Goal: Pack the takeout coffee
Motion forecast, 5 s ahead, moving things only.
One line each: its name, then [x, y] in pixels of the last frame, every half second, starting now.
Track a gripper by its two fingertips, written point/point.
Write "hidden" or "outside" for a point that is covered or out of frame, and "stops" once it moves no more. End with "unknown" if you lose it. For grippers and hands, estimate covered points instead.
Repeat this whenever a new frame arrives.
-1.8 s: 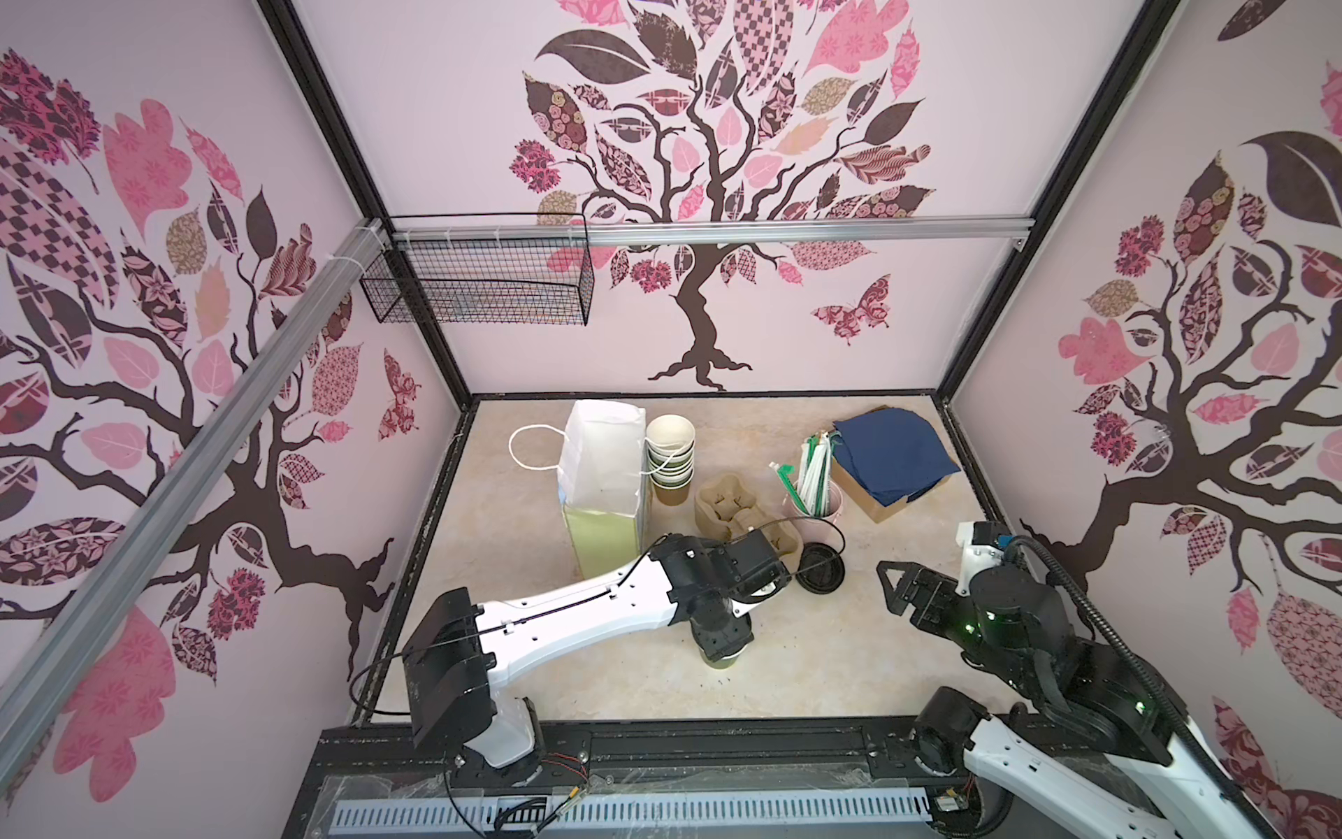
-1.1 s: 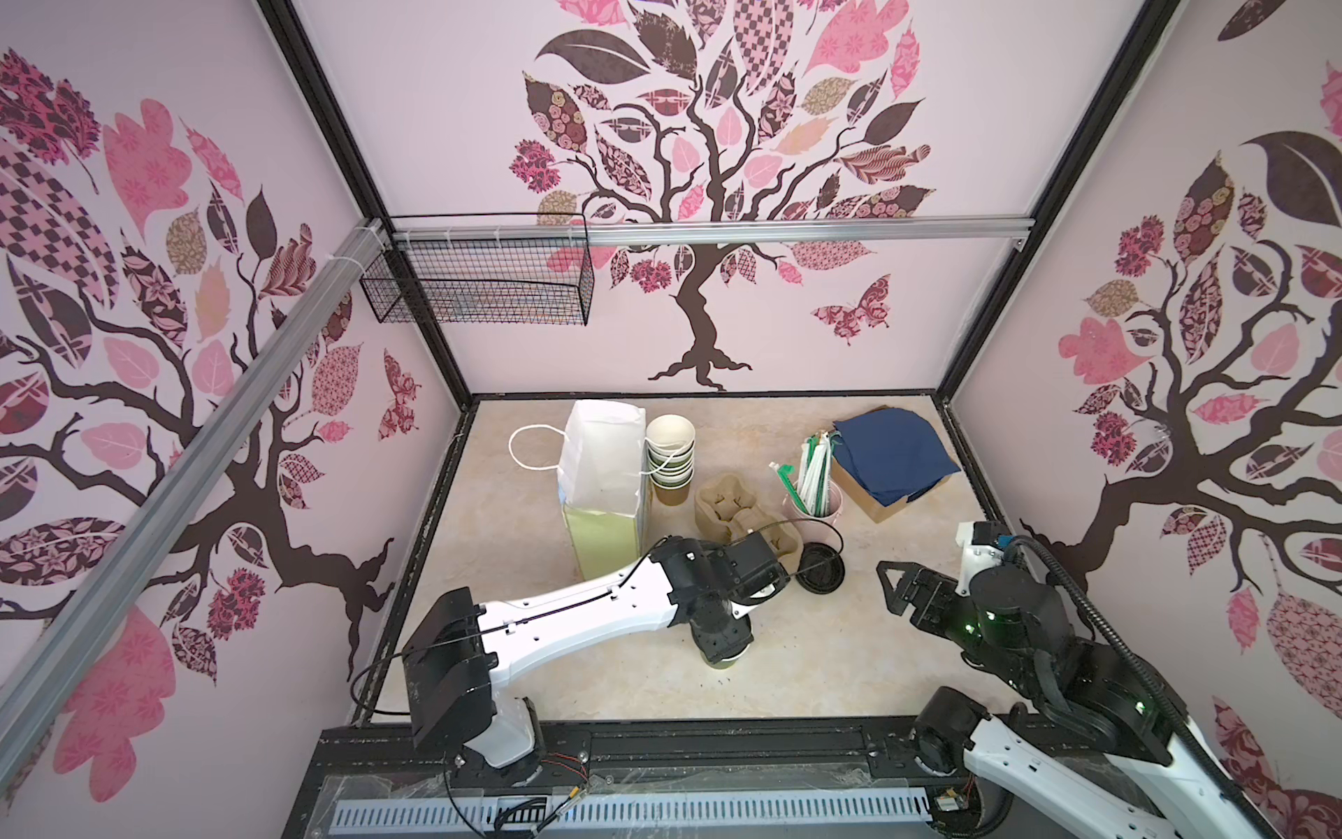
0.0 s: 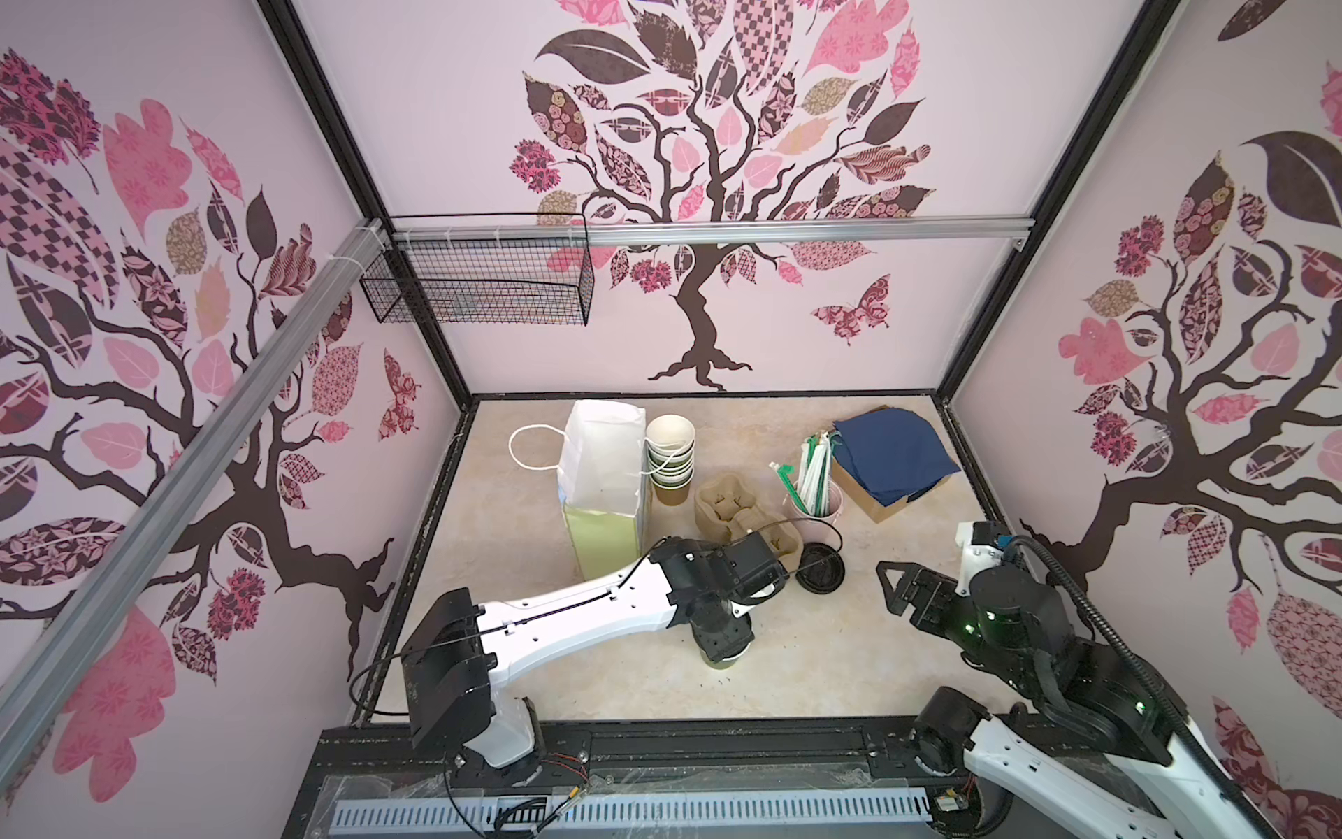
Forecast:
robot's right gripper: [877, 565]/[922, 582] [877, 565]/[922, 582] [877, 565]/[922, 582] [877, 565]/[922, 582] [877, 565]/[922, 582] [877, 565]/[922, 582] [865, 576]/[909, 592] [805, 621]/[836, 636] [770, 629]/[793, 647] [753, 623]/[772, 640] [743, 629]/[761, 645]

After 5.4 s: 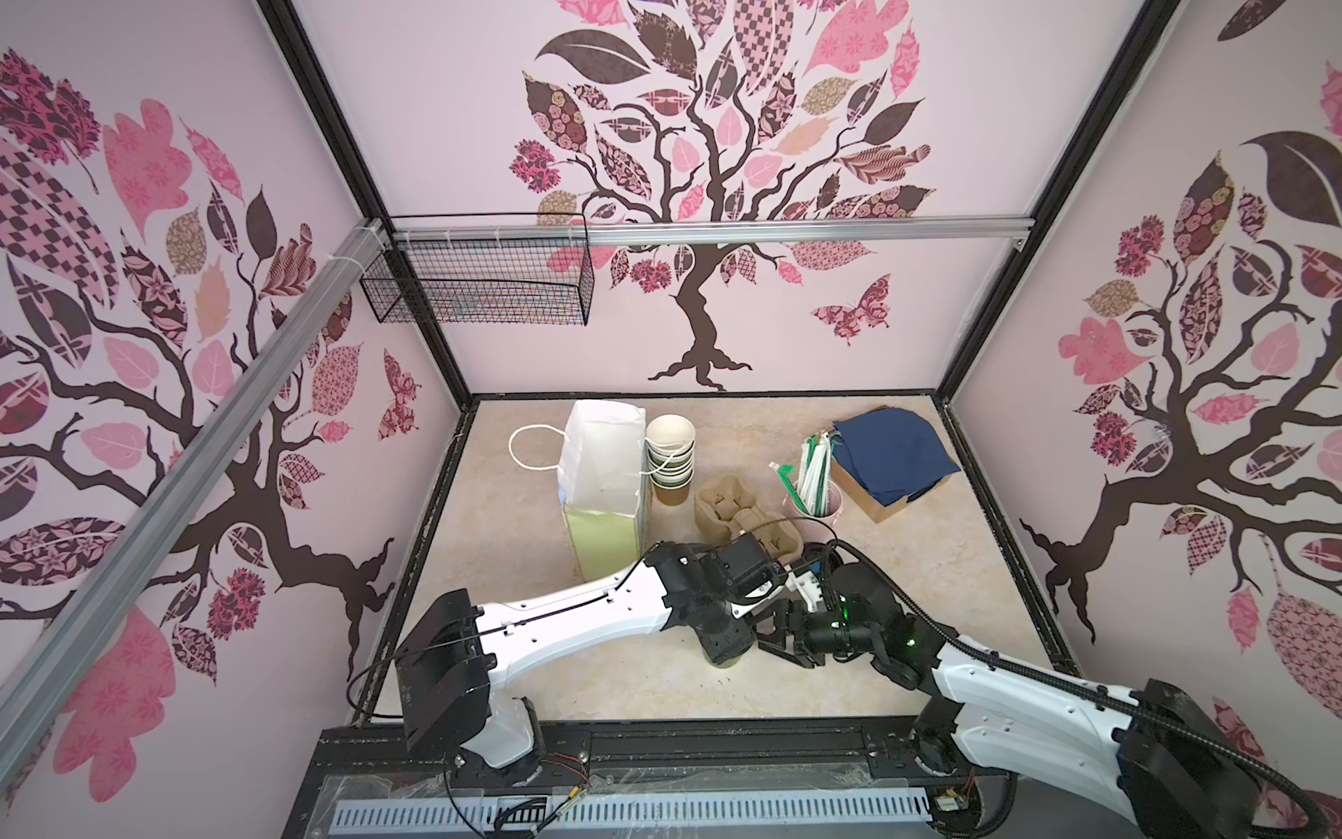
robot's left gripper: [716, 611]/[738, 647] [714, 606]/[741, 651] [719, 595]/[750, 642] [680, 580]/[722, 606] [659, 611]/[694, 612] [661, 637]/[684, 630] [678, 645]/[697, 639] [686, 650]/[704, 644] stops
robot's right gripper: [741, 630]/[758, 645] [742, 631]/[758, 643] [742, 632]/[759, 643] [743, 633]/[762, 645] [739, 624]/[761, 637] [766, 634]/[785, 643] [741, 627]/[766, 639] stops

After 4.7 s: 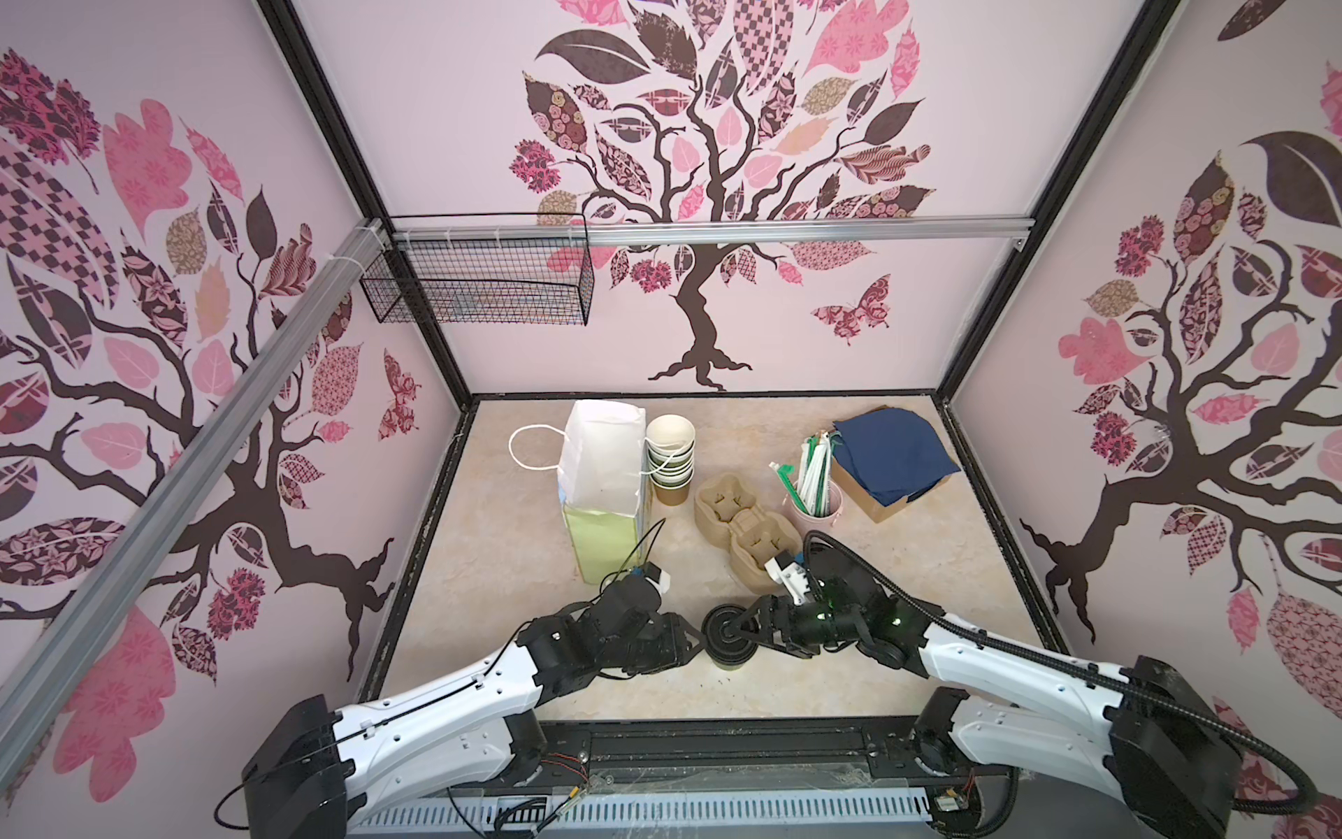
robot's left gripper: [691, 650]/[706, 645] [695, 646]/[710, 642] [691, 643]/[710, 641] [695, 636]/[718, 635] [685, 627]/[721, 626] [688, 629]/[725, 625] [695, 628]/[729, 623] stops
robot's right gripper: [731, 629]/[756, 640] [732, 627]/[757, 638] [736, 625]/[760, 637] [739, 624]/[762, 636] [734, 611]/[760, 623] [770, 650]/[794, 659] [756, 649]/[777, 658] [757, 648]/[777, 657] [757, 647]/[777, 655] [764, 632]/[781, 642] [769, 618]/[778, 628]

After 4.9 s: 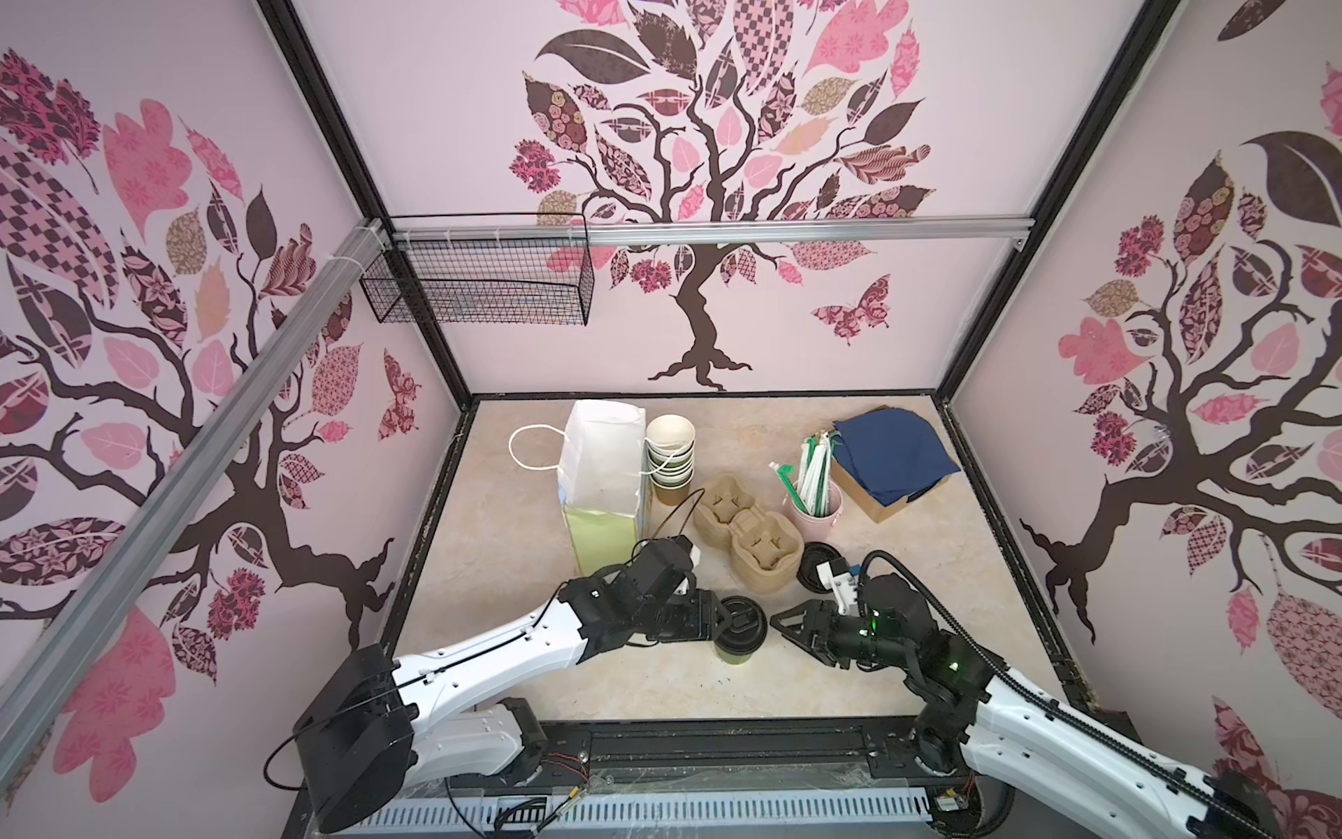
robot's right gripper: [771, 620]/[782, 632] [766, 616]/[773, 626] [765, 618]/[771, 627] [766, 619]/[772, 628] [769, 643]/[781, 652] [761, 650]/[773, 658] [758, 645]/[768, 652] [760, 643]/[770, 649] [760, 639]/[773, 644] [756, 628]/[775, 639] [753, 626]/[765, 633]

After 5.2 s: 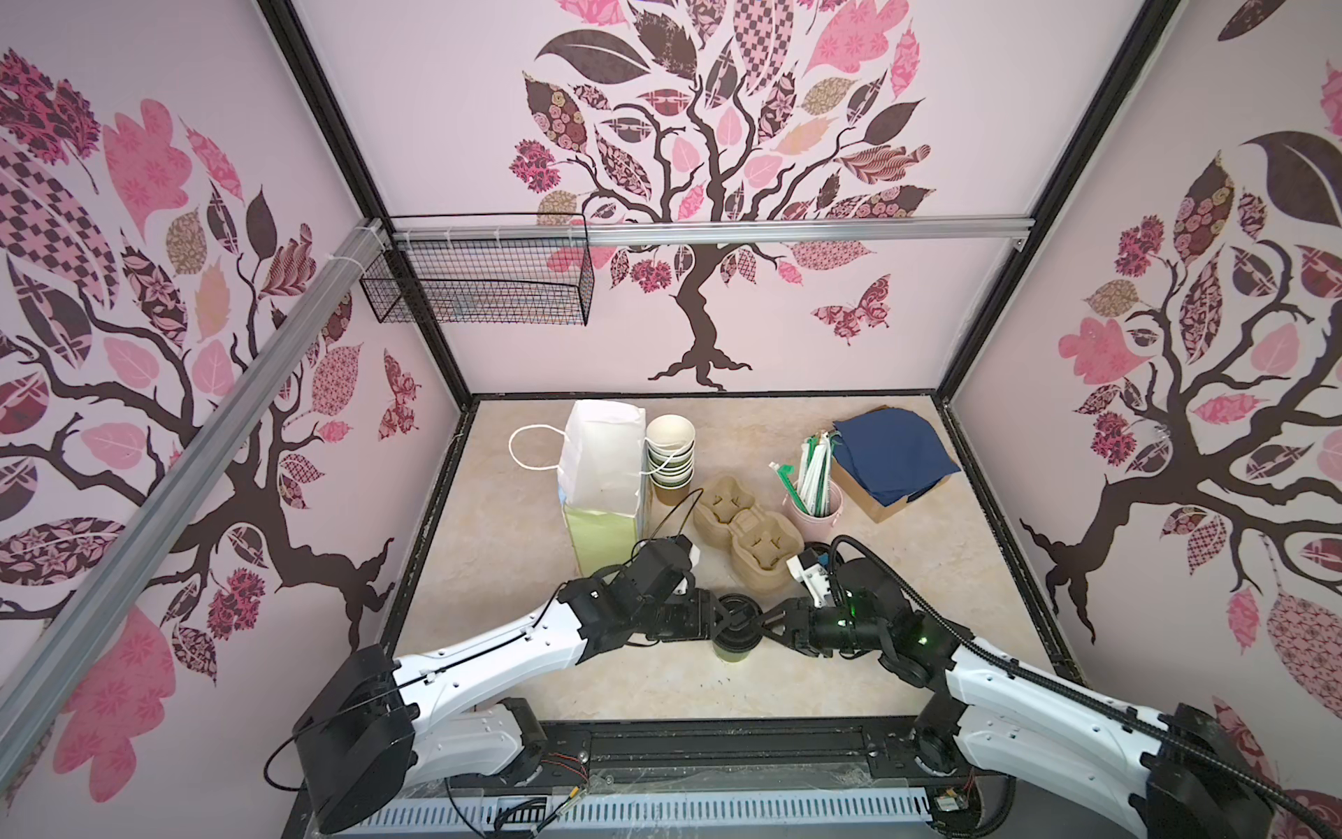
robot's left gripper: [703, 622]/[728, 620] [703, 622]/[727, 620] [701, 622]/[727, 620] [700, 619]/[730, 617] [685, 611]/[720, 608] [668, 645]/[692, 640] [692, 651]/[714, 646] [699, 649]/[719, 644] stops

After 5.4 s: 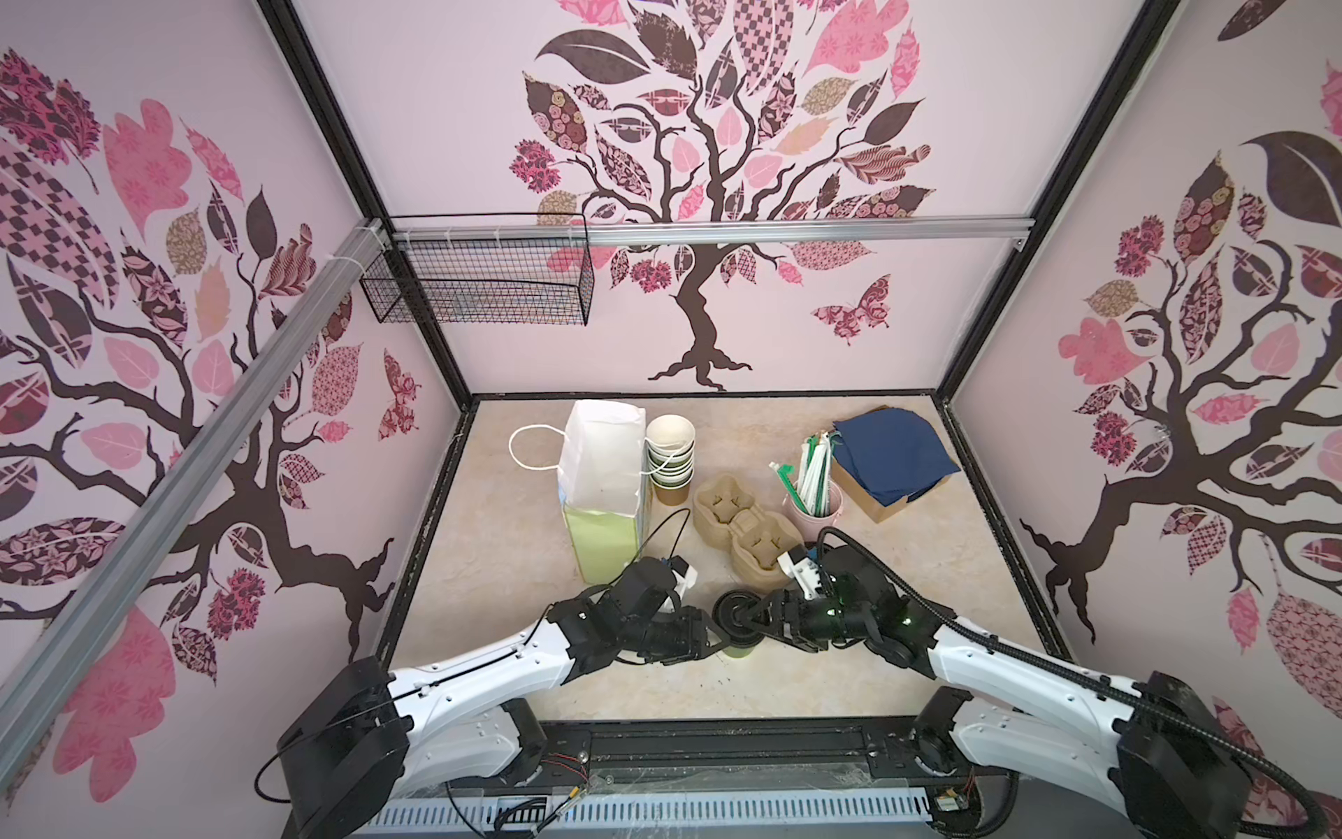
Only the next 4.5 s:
robot's left gripper: [707, 648]/[726, 644] [685, 641]/[712, 637] [688, 618]/[723, 614] [690, 612]/[729, 607] stops
robot's right gripper: [742, 622]/[763, 633] [743, 622]/[765, 633] [745, 616]/[769, 630] [770, 633]/[790, 643] [760, 639]/[782, 649] [759, 640]/[779, 650] [759, 641]/[780, 649] [758, 640]/[781, 648] [768, 629]/[792, 638] [787, 622]/[817, 630]

